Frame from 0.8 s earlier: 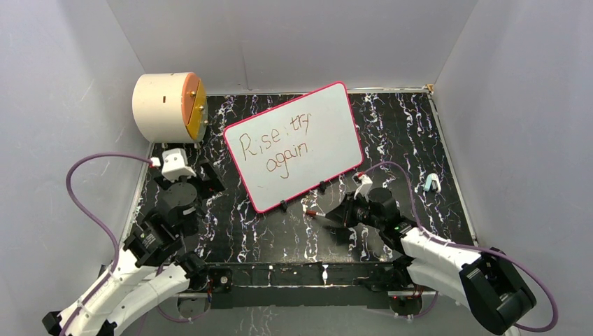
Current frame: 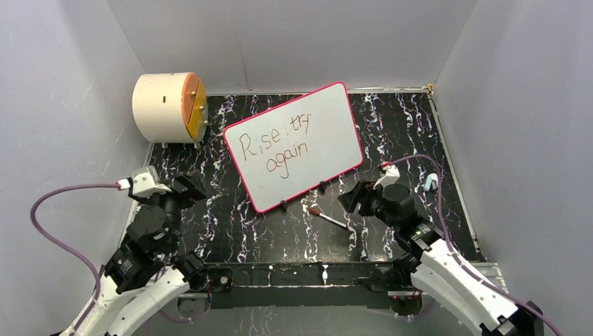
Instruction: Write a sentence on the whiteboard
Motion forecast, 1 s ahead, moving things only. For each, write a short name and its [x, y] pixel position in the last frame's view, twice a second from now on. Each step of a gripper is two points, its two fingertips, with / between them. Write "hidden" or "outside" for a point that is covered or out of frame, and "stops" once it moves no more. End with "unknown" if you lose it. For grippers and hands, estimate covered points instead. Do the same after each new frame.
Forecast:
robot's left gripper: [169, 177]/[197, 167] [145, 184]/[172, 174] [150, 186]/[177, 175]
robot's right gripper: [340, 196]/[355, 196] [370, 165]/[398, 165] [386, 168]/[416, 169]

